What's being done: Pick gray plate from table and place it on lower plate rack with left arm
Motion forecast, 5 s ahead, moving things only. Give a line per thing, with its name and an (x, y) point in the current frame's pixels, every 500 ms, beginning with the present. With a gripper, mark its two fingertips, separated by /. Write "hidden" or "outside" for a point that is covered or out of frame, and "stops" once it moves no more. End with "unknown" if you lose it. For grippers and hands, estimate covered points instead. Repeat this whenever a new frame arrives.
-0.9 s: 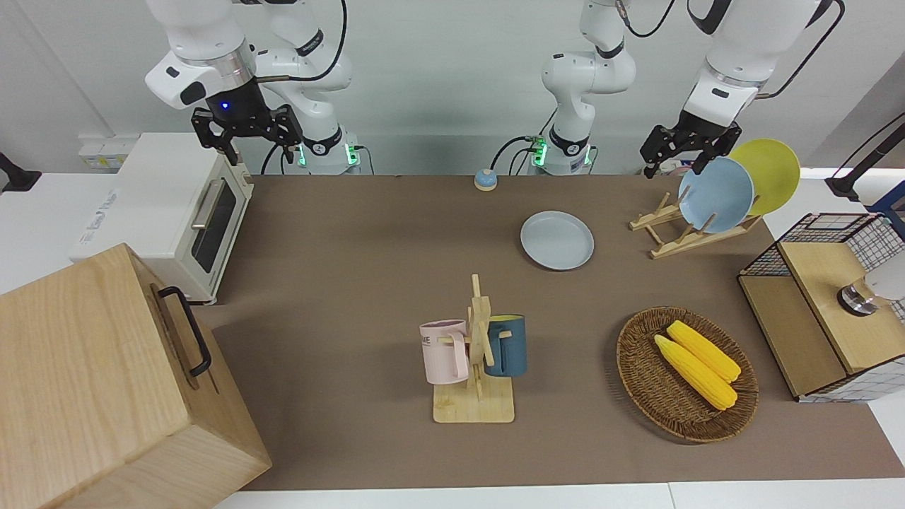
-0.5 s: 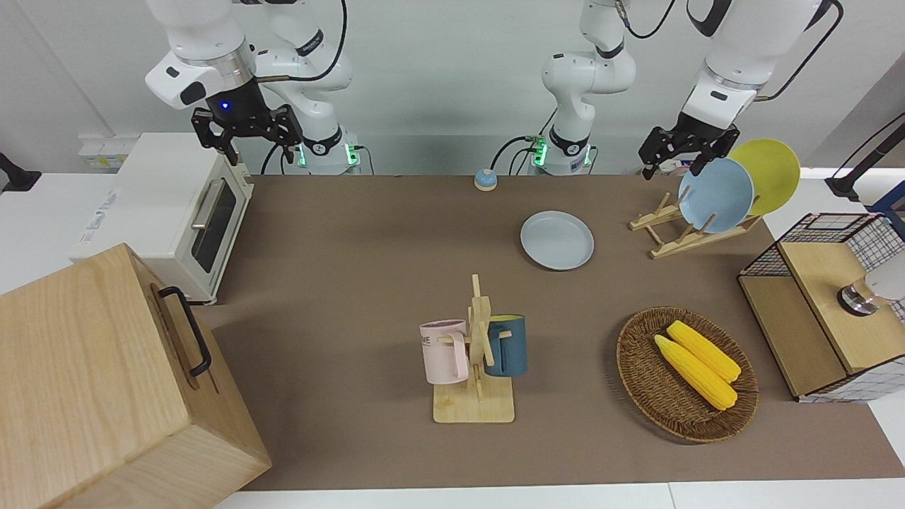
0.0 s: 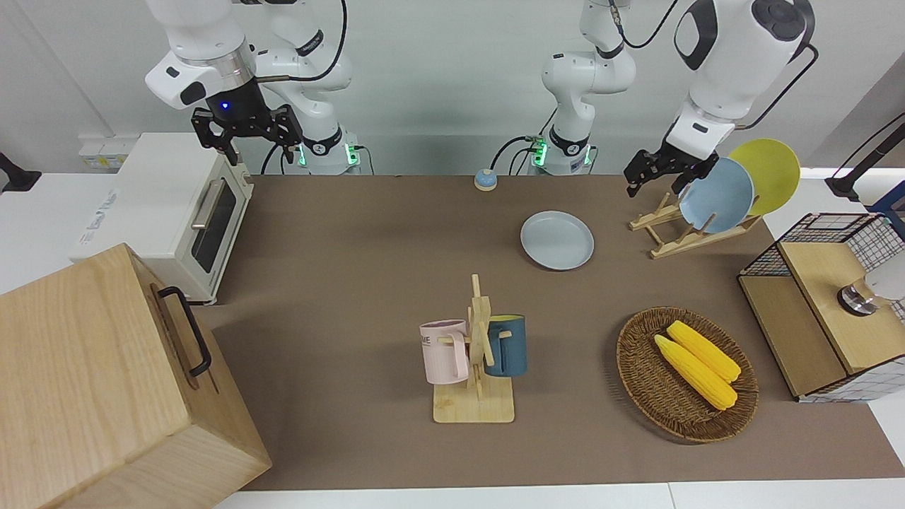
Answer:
gray plate: (557, 240) (557, 240) (557, 240) (557, 240) (557, 240) (557, 242) (557, 244) (560, 243) (573, 237) (615, 220) (658, 203)
robot's left gripper: (632, 194)/(673, 191) (610, 222)/(646, 218) (586, 244)/(619, 239) (577, 247)/(608, 241) (575, 244)/(594, 241) (585, 242)/(587, 242) (586, 241)/(587, 241) (593, 234)/(594, 234) (604, 227)/(605, 226) (650, 207)/(651, 206) (698, 182)/(699, 182)

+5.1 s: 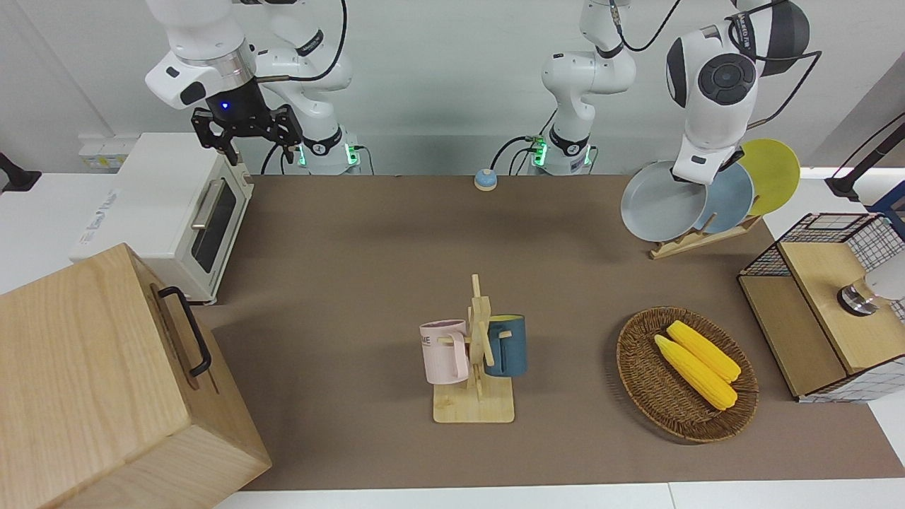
gray plate: (663, 201) (697, 188) (715, 180) (702, 190) (696, 197) (685, 207) (676, 215) stops
robot's left gripper: (703, 180)/(704, 180) (735, 161)/(737, 160) (750, 151)/(752, 150) (730, 159)/(732, 158) (721, 165)/(722, 164) (707, 177)/(708, 176) (695, 187)/(696, 186) (685, 195)/(697, 184) (668, 202)/(702, 177) (669, 192)/(713, 176) (645, 186)/(689, 178)

